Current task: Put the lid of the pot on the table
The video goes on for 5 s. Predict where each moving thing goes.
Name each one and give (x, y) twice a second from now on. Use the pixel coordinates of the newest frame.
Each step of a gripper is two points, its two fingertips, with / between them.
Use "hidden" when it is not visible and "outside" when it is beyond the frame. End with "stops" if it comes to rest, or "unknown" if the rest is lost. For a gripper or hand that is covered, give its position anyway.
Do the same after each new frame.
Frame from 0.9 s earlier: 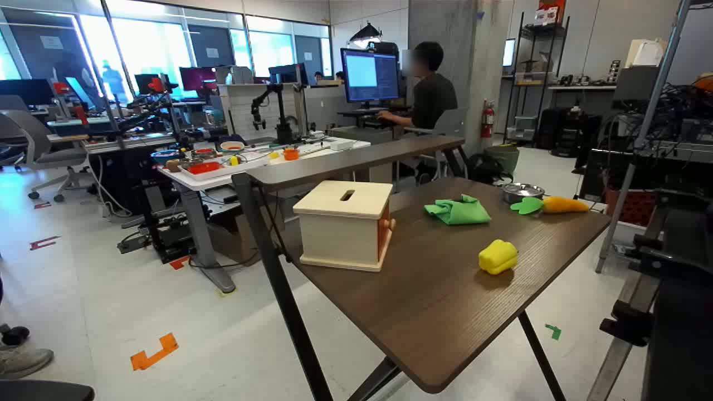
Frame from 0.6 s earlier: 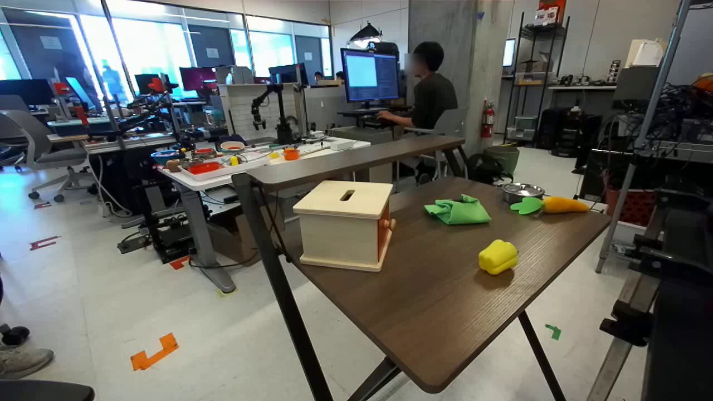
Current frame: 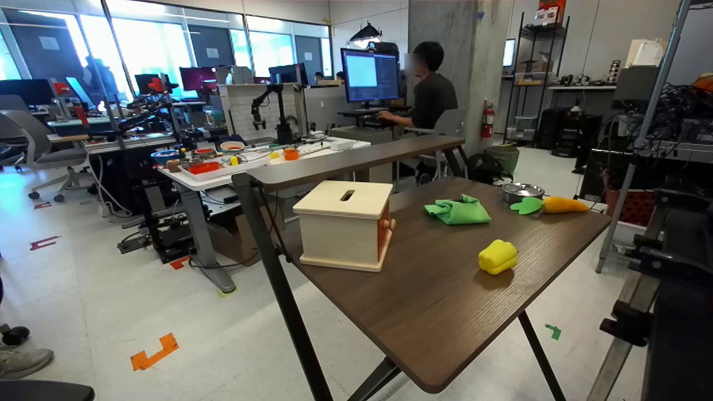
round metal pot lid: (522, 188) (522, 188) (522, 188) (522, 188) (522, 188) (522, 188) (522, 188) (520, 187) (515, 183) (510, 178) (509, 185)
gripper: outside outside/(709, 30) (679, 114)/(627, 114) (611, 135)/(565, 137) (563, 155)/(523, 157) (543, 171)/(505, 172) (537, 182)/(505, 182) (522, 186)/(510, 186) (519, 186)/(511, 185) (513, 168)/(505, 167) (513, 183)/(504, 183)

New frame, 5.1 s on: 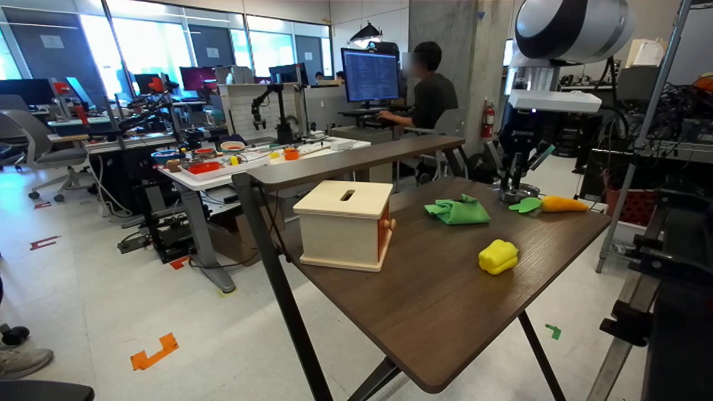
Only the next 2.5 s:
round metal pot lid: (510, 190) (537, 222) (558, 233) (564, 230) (564, 228) (559, 226)
gripper: (514, 188)/(505, 188) (539, 220)/(530, 221) (561, 230)/(551, 231) (568, 227)/(558, 228) (567, 224)/(558, 225) (571, 218)/(544, 222)

